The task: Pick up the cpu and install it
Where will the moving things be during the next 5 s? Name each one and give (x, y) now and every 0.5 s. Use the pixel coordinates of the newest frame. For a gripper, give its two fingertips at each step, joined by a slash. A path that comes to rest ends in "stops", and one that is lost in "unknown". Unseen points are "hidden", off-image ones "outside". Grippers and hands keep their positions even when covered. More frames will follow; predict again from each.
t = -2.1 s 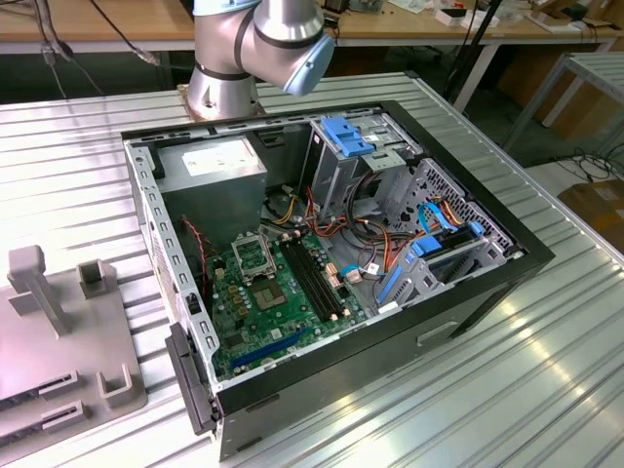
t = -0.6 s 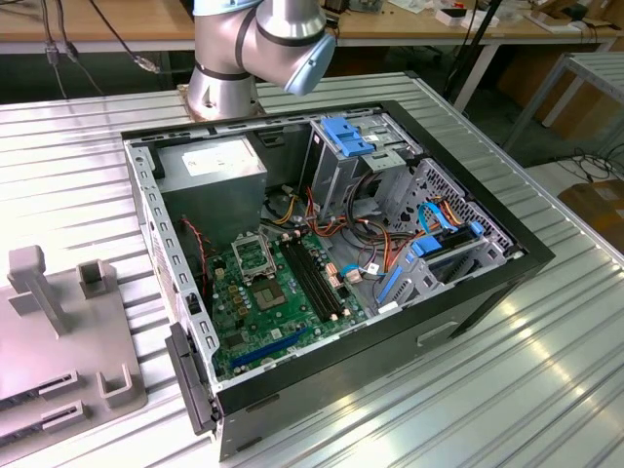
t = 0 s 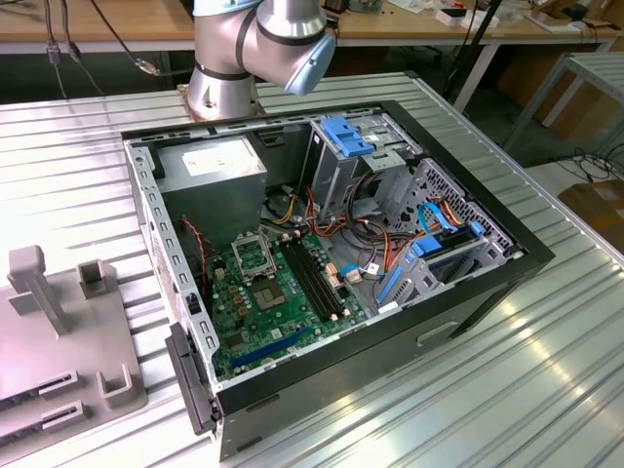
gripper: outside outside outside outside outside outside outside (8, 227)/outside (19, 225)/outside (30, 223)/outside (44, 220)/outside

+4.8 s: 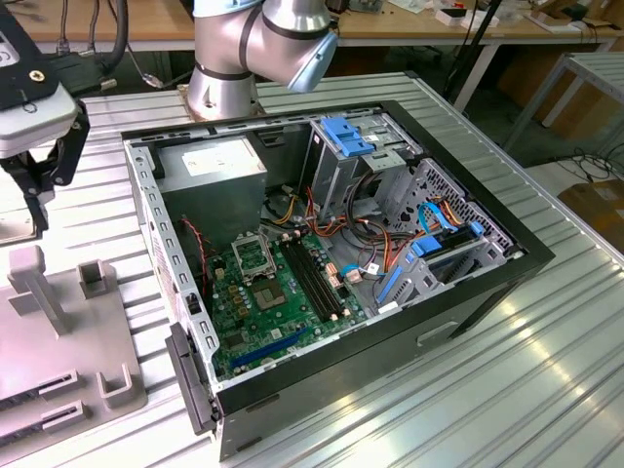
square silver CPU: (12, 227) (24, 225) (37, 222) (52, 219) (69, 216) (86, 212) (103, 209) (119, 205) (136, 202) (152, 199) (168, 196)
gripper: (39, 221)/outside (51, 219)/(3, 227) (63, 217)/(17, 224) (78, 214)/(33, 221) (93, 211)/(49, 218) (110, 208)/(67, 214) (126, 204)/(85, 211) (141, 202)/(101, 208) (156, 199)/(118, 205) (173, 195)/(136, 201) (188, 193)/(152, 198)

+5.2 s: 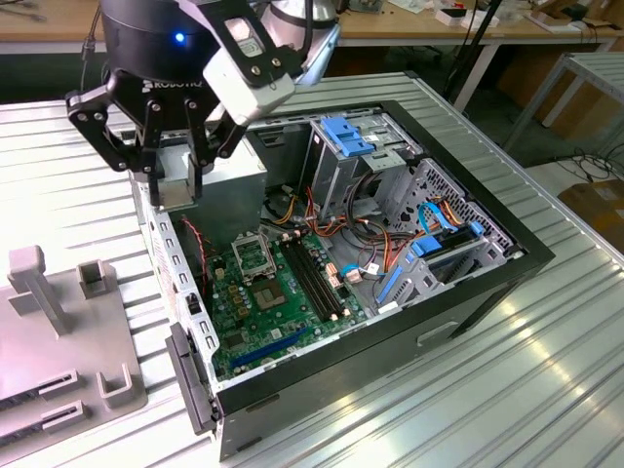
square silver CPU: (175, 195) (187, 192) (199, 190) (211, 187) (224, 185) (238, 182) (250, 179) (264, 177) (276, 175) (288, 173) (303, 170)
gripper: (194, 192)/(158, 197) (204, 189)/(170, 195) (216, 187)/(183, 192) (227, 185)/(194, 190) (239, 183)/(207, 188) (252, 180)/(222, 185) (263, 178)/(233, 183) (279, 175)/(250, 179) (290, 173)/(261, 177) (301, 171)/(273, 175) (315, 168)/(289, 172)

